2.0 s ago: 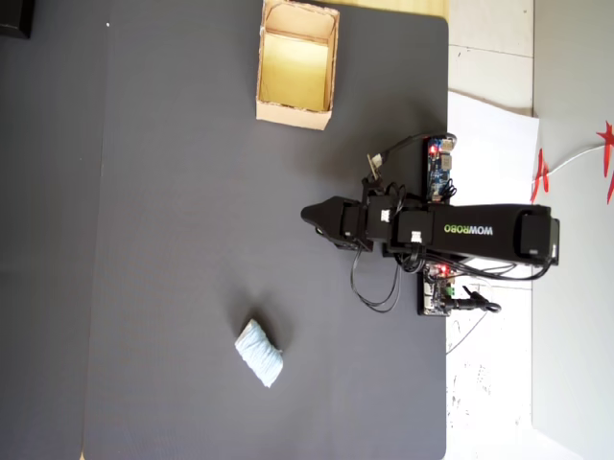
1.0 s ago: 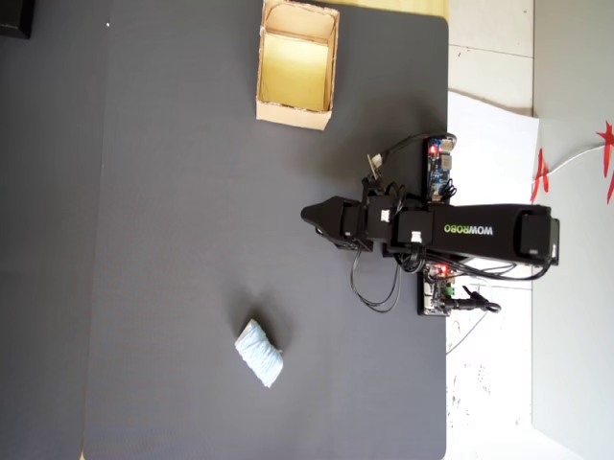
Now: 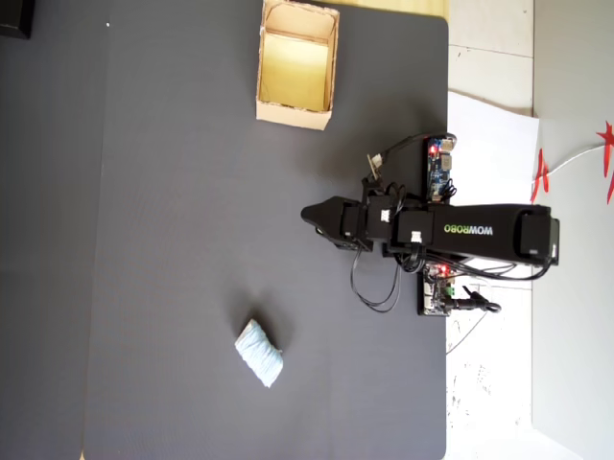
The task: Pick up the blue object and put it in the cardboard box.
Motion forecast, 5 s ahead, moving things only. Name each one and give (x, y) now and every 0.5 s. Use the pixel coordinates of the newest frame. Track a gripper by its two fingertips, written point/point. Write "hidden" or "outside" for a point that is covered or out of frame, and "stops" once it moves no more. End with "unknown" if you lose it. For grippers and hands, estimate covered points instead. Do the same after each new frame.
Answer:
black robot gripper: (302, 214)/(307, 218) (302, 214)/(307, 218) (302, 214)/(307, 218) (302, 214)/(307, 218) (302, 214)/(307, 218) (304, 237)/(309, 239) (307, 266)/(311, 266) (306, 296)/(310, 292) (292, 331)/(299, 319) (278, 365)/(288, 347) (260, 383)/(279, 352)

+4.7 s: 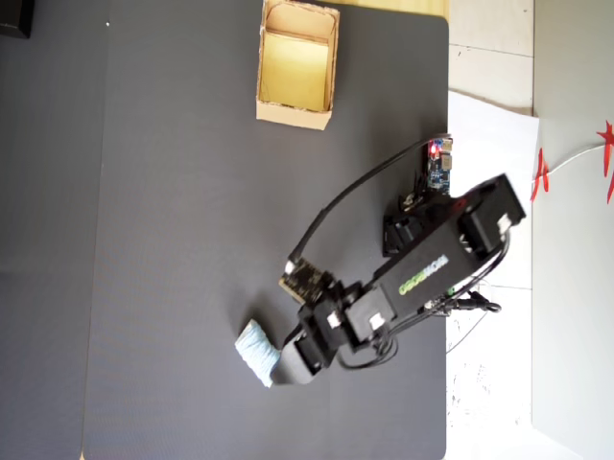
light blue yarn spool: (259, 353) (259, 353) (260, 353) (263, 348) (267, 326) (271, 304) (287, 236) (298, 147) (300, 93) (299, 52) (288, 62)
black robot gripper: (272, 379)/(283, 357) (255, 383)/(278, 349) (250, 374)/(276, 346) (253, 362)/(272, 347) (258, 339)/(275, 326) (262, 317)/(277, 306) (277, 243)/(291, 241) (288, 142)/(297, 157) (292, 83)/(298, 106) (295, 33)/(300, 65) (292, 31)/(296, 73)

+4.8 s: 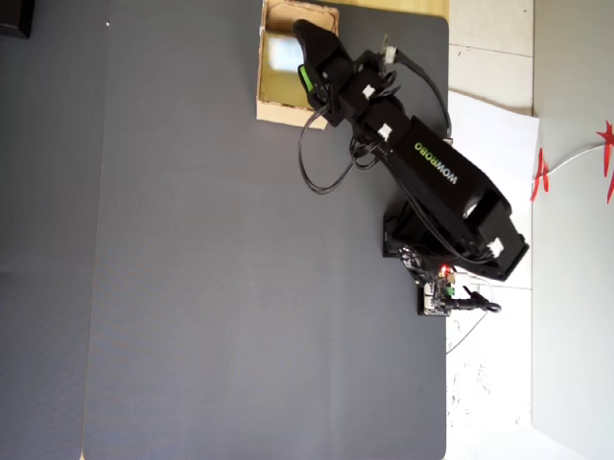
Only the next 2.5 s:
light blue yarn spool: (291, 55) (285, 73) stops
black robot gripper: (296, 23)/(300, 66) (285, 42)/(291, 84) (267, 159)/(281, 180) (293, 211)/(299, 214) (296, 214)/(302, 216) (300, 216)/(305, 219)

